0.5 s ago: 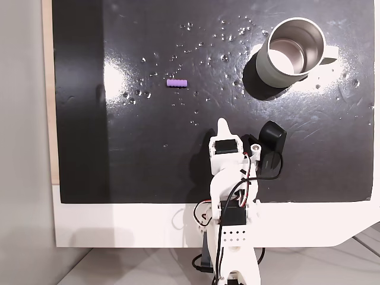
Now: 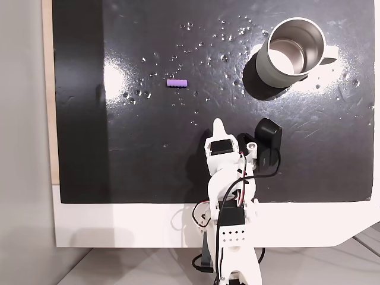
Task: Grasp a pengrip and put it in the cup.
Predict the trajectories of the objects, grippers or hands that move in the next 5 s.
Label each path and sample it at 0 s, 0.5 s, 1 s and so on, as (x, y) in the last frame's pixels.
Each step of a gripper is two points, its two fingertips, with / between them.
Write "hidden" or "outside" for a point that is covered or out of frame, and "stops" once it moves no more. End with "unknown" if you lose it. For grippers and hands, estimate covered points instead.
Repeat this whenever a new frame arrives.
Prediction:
gripper: (221, 124)/(221, 124) (185, 131)/(185, 131) (149, 140)/(149, 140) (153, 119)/(153, 119) (154, 104)/(160, 78) (173, 90)/(182, 64) (180, 88)/(186, 69) (181, 87)/(182, 84) (183, 79)/(183, 78) (214, 109)/(214, 108) (266, 116)/(266, 115)

